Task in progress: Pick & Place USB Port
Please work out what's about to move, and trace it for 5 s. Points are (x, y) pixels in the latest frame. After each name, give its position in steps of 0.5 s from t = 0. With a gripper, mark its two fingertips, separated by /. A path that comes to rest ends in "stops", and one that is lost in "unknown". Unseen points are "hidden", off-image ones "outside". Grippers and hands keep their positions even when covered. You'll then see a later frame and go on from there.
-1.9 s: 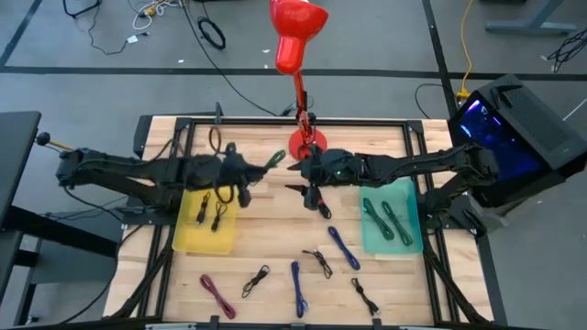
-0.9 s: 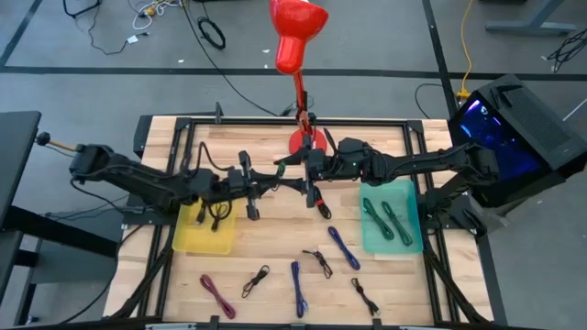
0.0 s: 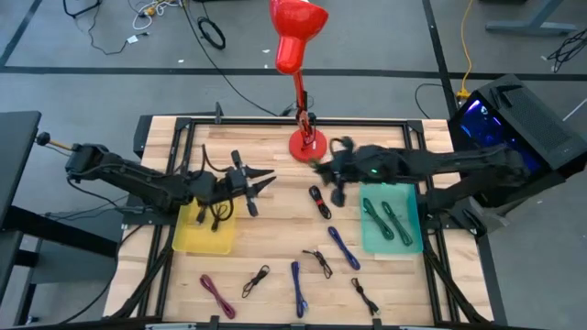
green cable bundle: (319, 170) (369, 173) (382, 202) (384, 206) stops
black cable with red strap: (320, 203) (320, 203) (320, 203) (320, 203) (320, 203) (320, 203) (320, 203) (320, 203) (320, 203) (318, 203) (308, 194)
robot's right gripper: (316, 169)/(317, 168) (374, 174)/(374, 174) (391, 199)/(392, 199) (392, 202)/(393, 202) (388, 209)/(391, 207) (368, 204)/(375, 198) (334, 201)/(339, 193) (323, 205)/(328, 197) (320, 210)/(325, 202) (320, 212)/(324, 204) (319, 208)/(319, 207)

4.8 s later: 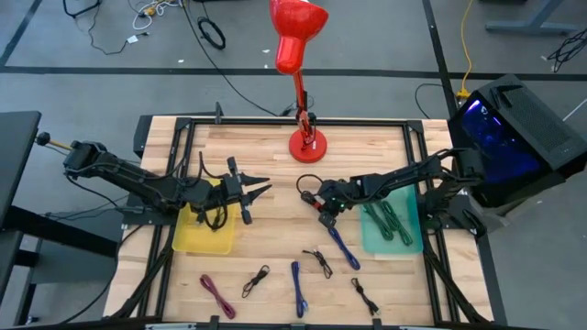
black cable with red strap: (316, 204) (297, 180) (290, 171) (284, 162) (280, 166) (277, 169) (264, 173) (249, 176) (230, 187) (208, 205) (211, 209)
robot's left gripper: (270, 179)/(272, 185) (271, 180)/(273, 186) (272, 171)/(273, 177) (272, 162)/(273, 169) (272, 159)/(273, 172) (272, 161)/(272, 175) (272, 166)/(272, 170) (262, 161)/(263, 164) (227, 182)/(229, 184) (207, 204)/(209, 205) (205, 208)/(209, 210)
robot's right gripper: (321, 210)/(322, 209) (303, 185)/(304, 184) (289, 163)/(290, 161) (290, 167)/(290, 166) (288, 172)/(288, 171) (283, 174)/(283, 173) (279, 176)/(279, 175) (288, 172)/(289, 162) (301, 158)/(304, 148) stops

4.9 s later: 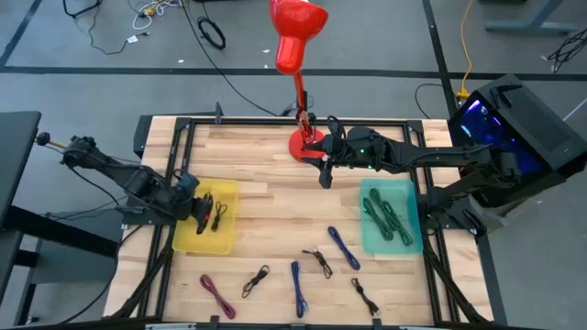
black cable with red strap: (206, 210) (221, 205) stops
black USB cable: (255, 280) (255, 280) (255, 280) (255, 280) (255, 280) (255, 280) (255, 280) (255, 280) (255, 280) (271, 277) (281, 275)
robot's left gripper: (205, 208)/(209, 210) (206, 207)/(211, 211) (217, 240)/(219, 247) (221, 281)/(220, 290) (221, 290)/(216, 299) (217, 292)/(211, 301) (215, 291)/(209, 300) (214, 297)/(209, 304) (217, 297)/(216, 299) (249, 282)/(249, 283) (272, 245)/(272, 246)

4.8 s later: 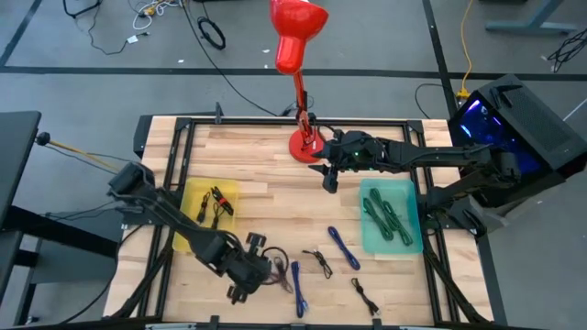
maroon cable bundle: hidden (280, 205) (290, 169) (294, 155) (299, 152) (315, 153) (342, 167) (372, 189) (402, 211) (382, 216) (382, 216)
robot's left gripper: (262, 271)/(262, 272) (281, 201)/(281, 202) (294, 165)/(294, 166) (296, 151)/(296, 152) (299, 152)/(299, 153) (299, 150)/(301, 157) (279, 154)/(281, 161) (276, 156)/(278, 162) (271, 159)/(272, 165) (271, 159)/(273, 165) (273, 165)/(274, 171)
robot's right gripper: (309, 166)/(312, 157) (307, 170)/(309, 160) (297, 167)/(297, 156) (296, 163)/(297, 152) (296, 158)/(297, 147) (304, 153)/(304, 152) (353, 163)/(354, 162) (392, 190)/(393, 189) (399, 206)/(400, 206) (387, 209)/(395, 203) (350, 207)/(355, 199)

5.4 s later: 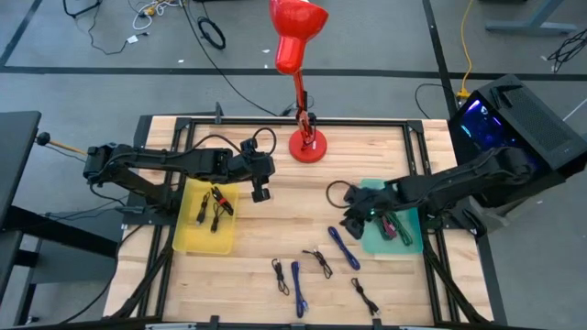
blue cable bundle: (344, 247) (344, 247) (344, 247) (344, 247) (344, 247) (344, 247) (341, 240) (338, 212) (364, 197) (386, 207) (388, 213)
robot's right gripper: (340, 224)/(344, 216) (336, 239)/(340, 231) (336, 242)/(340, 234) (336, 235)/(340, 225) (337, 245)/(340, 236) (334, 243)/(338, 233) (334, 236)/(334, 235) (319, 208)/(319, 208) (351, 181)/(351, 181) (387, 197)/(387, 197) (381, 204)/(385, 201)

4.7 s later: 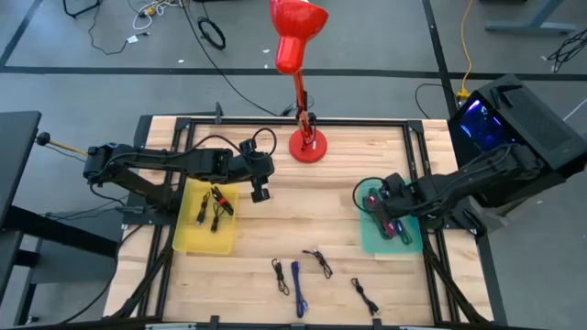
thin black USB cable: (319, 263) (319, 263) (319, 263) (319, 263) (319, 263) (319, 263) (318, 264) (314, 254) (316, 197) (321, 166) (320, 168)
robot's left gripper: (272, 166)/(273, 172) (272, 166)/(273, 172) (272, 165)/(273, 171) (272, 165)/(274, 171) (272, 165)/(274, 171) (272, 167)/(274, 172) (273, 166)/(274, 172) (273, 166)/(274, 172) (296, 172)/(297, 178) (313, 172)/(312, 179) (318, 167)/(318, 173)
robot's right gripper: (386, 201)/(387, 201) (376, 204)/(381, 200) (350, 224)/(354, 218) (334, 256)/(336, 250) (328, 262)/(330, 257) (325, 266)/(327, 261) (321, 269)/(323, 264) (320, 261)/(320, 261) (318, 198)/(318, 198) (323, 167)/(323, 167) (320, 172)/(320, 172)

